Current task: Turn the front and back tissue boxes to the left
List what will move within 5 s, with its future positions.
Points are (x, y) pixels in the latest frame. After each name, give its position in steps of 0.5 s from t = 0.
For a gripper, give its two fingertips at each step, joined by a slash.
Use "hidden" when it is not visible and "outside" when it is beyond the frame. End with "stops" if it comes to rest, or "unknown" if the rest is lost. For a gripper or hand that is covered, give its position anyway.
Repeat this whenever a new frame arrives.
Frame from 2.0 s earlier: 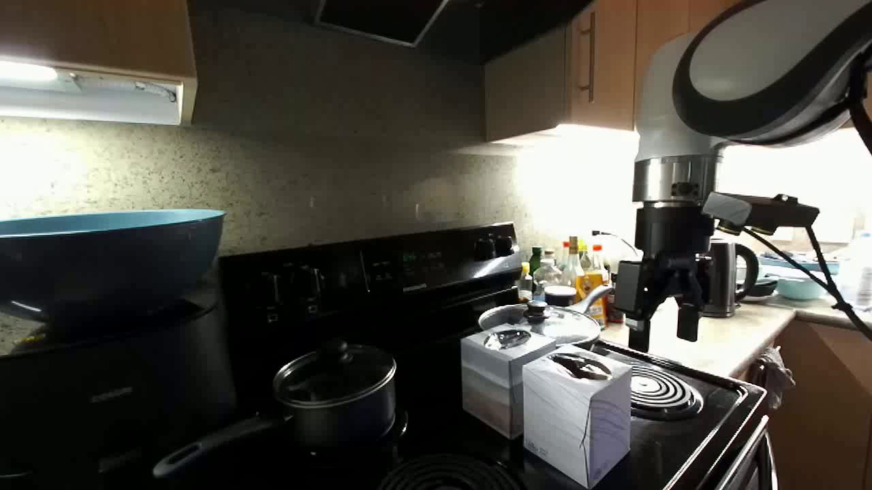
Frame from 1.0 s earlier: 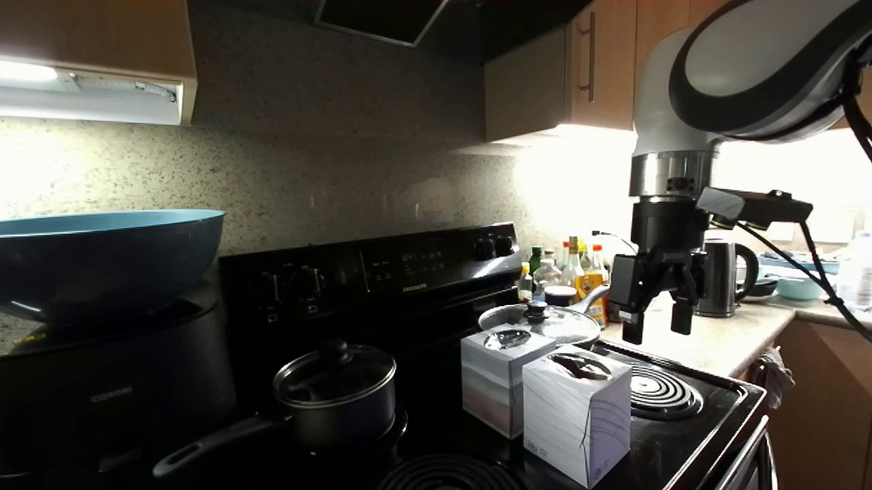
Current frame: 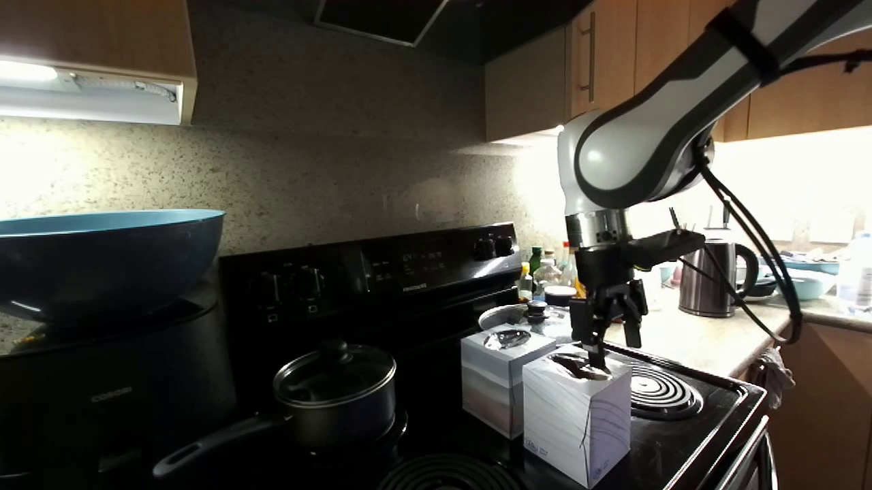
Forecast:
white tissue box with wavy lines: (576, 412) (580, 407) (580, 403) (614, 404) (648, 405) (669, 406) (665, 408) (660, 408) (624, 405) (590, 406) (573, 406)
gripper: (635, 348)/(600, 367) (615, 354)/(597, 367) (608, 355)/(601, 360) (620, 353)/(616, 356) (648, 336)/(647, 339) (661, 334)/(662, 337) (639, 336)/(643, 339) (631, 339)/(635, 341) (598, 341)/(604, 343) (554, 348)/(560, 350) (549, 346)/(554, 349)

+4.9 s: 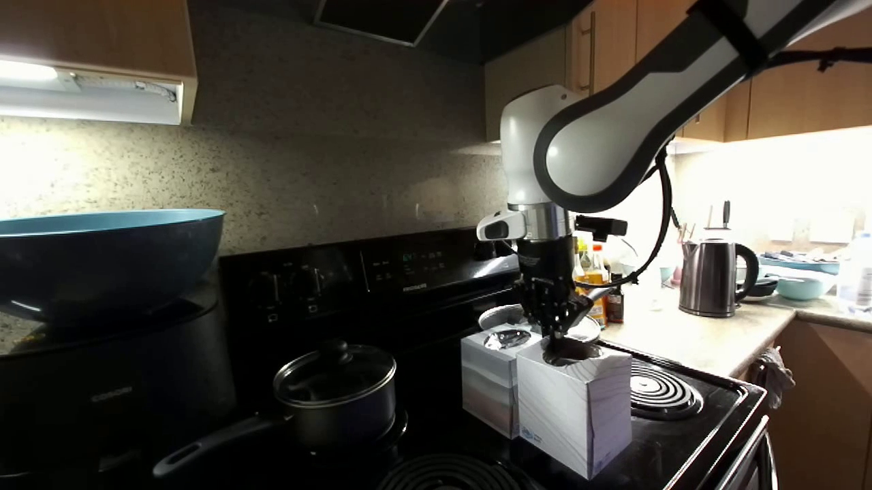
gripper: (552, 346)/(557, 349) (543, 341)/(562, 353) (532, 328)/(570, 351) (530, 300)/(572, 323) (533, 299)/(575, 322) (523, 297)/(561, 320) (501, 310)/(532, 328) (485, 313)/(509, 334) (478, 304)/(490, 328) (478, 322)/(471, 344) (484, 342)/(459, 360)

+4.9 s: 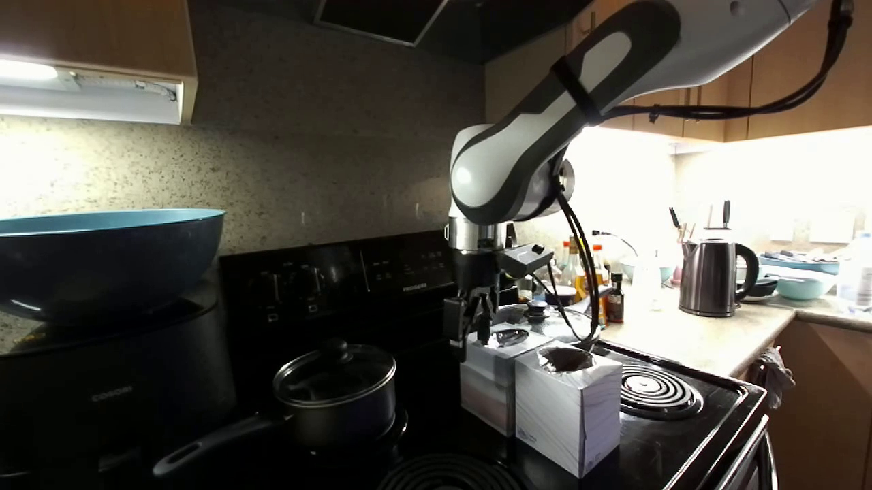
gray tissue box with pink bands: (507, 378) (507, 378) (507, 378) (505, 378) (503, 378) (502, 377) (497, 372) (492, 363) (484, 365) (478, 371) (482, 373)
gripper: (483, 342)/(460, 360) (483, 343)/(460, 355) (493, 332)/(457, 348) (503, 343)/(466, 359) (498, 357)/(476, 365) (491, 361)/(483, 364) (486, 365)/(485, 366) (490, 355)/(490, 356) (489, 358)/(489, 359) (487, 361)/(487, 362) (496, 360)/(497, 361)

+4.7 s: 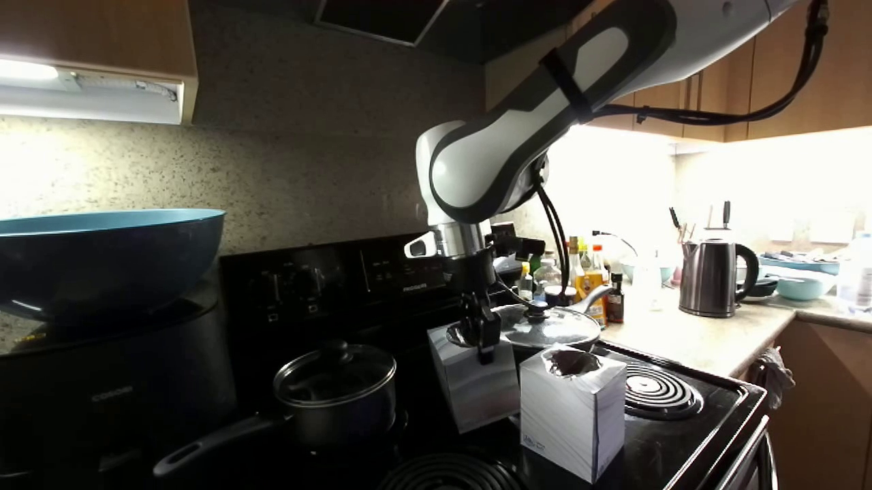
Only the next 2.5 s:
gray tissue box with pink bands: (477, 373) (486, 373) stops
gripper: (487, 363)/(488, 363) (506, 355)/(507, 355) (528, 363)/(529, 363) (516, 362)/(530, 368) (495, 339)/(519, 354) (486, 314)/(501, 336)

